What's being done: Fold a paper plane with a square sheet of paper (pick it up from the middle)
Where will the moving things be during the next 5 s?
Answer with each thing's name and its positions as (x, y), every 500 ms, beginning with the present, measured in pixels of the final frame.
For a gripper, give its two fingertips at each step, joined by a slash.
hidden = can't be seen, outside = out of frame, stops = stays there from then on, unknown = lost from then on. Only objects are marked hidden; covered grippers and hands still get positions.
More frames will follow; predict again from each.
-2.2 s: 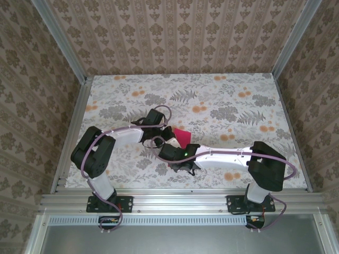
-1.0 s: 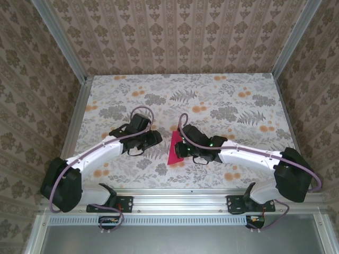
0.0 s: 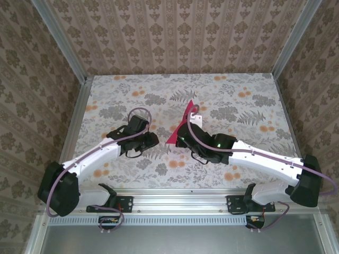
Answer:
red folded paper: (183, 125) (174, 140) (173, 145) (173, 149) stops
robot's left gripper: (150, 144)/(156, 141) (148, 144)/(154, 141) (152, 148)/(154, 148) (161, 157)/(161, 157) stops
robot's right gripper: (181, 133)/(181, 133) (180, 146)/(180, 146) (170, 156)/(170, 156) (168, 158)/(168, 158) (169, 160)/(169, 160) (172, 156)/(173, 156) (172, 155)/(173, 154) (172, 153)/(173, 152) (174, 157)/(175, 157) (174, 156)/(176, 155) (176, 156)/(177, 155)

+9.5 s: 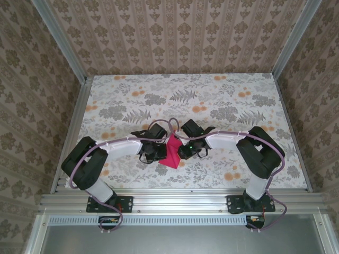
robot's left gripper: (163, 158)/(163, 157) (162, 158)/(163, 157) (165, 150)/(167, 149) (170, 148)/(171, 148) (169, 151)/(170, 151) stops
robot's right gripper: (180, 156)/(181, 155) (180, 155)/(181, 154) (180, 155)/(181, 154) (180, 155)/(181, 154) (180, 155)/(181, 154) (177, 149)/(181, 148) (171, 160)/(172, 160) (172, 162)/(174, 162) (172, 163)/(174, 163) (173, 164)/(175, 164) (174, 166)/(176, 166)

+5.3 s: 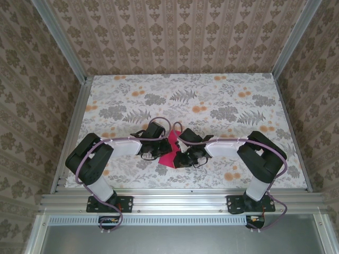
robot's left gripper: (169, 151)/(170, 151) (169, 151)/(170, 151) (169, 151)/(170, 151) (168, 150)/(171, 149) (170, 151)/(173, 150) (170, 151)/(172, 149) (165, 145)/(168, 144) (164, 143)/(167, 141) (162, 138)/(165, 136) (169, 147)/(171, 146) (170, 147)/(172, 146)
robot's right gripper: (175, 167)/(177, 167) (177, 167)/(179, 167) (171, 164)/(172, 164) (172, 167)/(173, 167) (172, 167)/(173, 167) (172, 167)/(173, 167) (172, 166)/(172, 166) (172, 166)/(172, 166) (172, 166)/(172, 166) (172, 166)/(172, 166) (170, 160)/(171, 160)

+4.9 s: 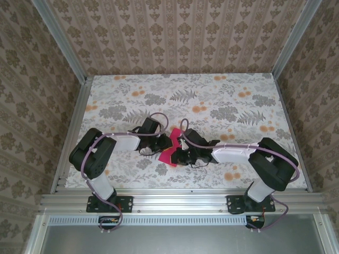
red folded paper: (174, 147) (174, 147) (174, 147) (174, 147) (174, 147) (174, 147) (174, 147) (174, 147) (174, 147) (173, 147) (180, 142)
robot's left gripper: (170, 147)/(172, 146) (170, 147)/(172, 146) (169, 147)/(171, 146) (169, 147)/(171, 146) (169, 147)/(171, 146) (169, 147)/(172, 145) (168, 140)/(171, 139) (169, 147)/(171, 146) (170, 148)/(172, 147) (170, 148)/(172, 147) (169, 144)/(172, 143)
robot's right gripper: (171, 162)/(172, 162) (170, 158)/(170, 158) (169, 158)/(170, 158) (172, 162)/(173, 163) (175, 167)/(176, 168) (179, 162)/(182, 163) (180, 153)/(186, 155) (178, 152)/(184, 154) (177, 149)/(182, 152) (175, 149)/(178, 151) (179, 149)/(179, 149)

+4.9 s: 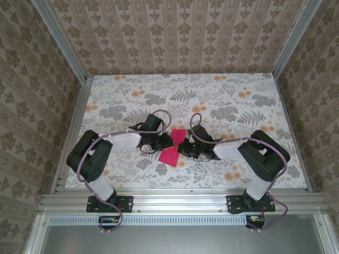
red folded paper: (173, 147) (206, 123) (204, 147) (197, 149) (189, 151) (186, 152) (186, 153) stops
robot's left gripper: (170, 146)/(172, 145) (152, 134)/(157, 132) (135, 139)/(140, 137) (131, 141)/(137, 137) (162, 151)/(168, 149) (171, 149)/(178, 146) (175, 146)/(182, 143) (170, 142)/(176, 141) (179, 147)/(180, 147) stops
robot's right gripper: (177, 150)/(177, 151) (208, 130)/(208, 130) (203, 146)/(203, 146) (175, 156)/(184, 154) (197, 149)/(204, 151) (192, 152)/(197, 154) (192, 158)/(197, 161) (194, 155)/(200, 157) (194, 159)/(199, 162) (192, 162)/(197, 164) (190, 161)/(195, 164)

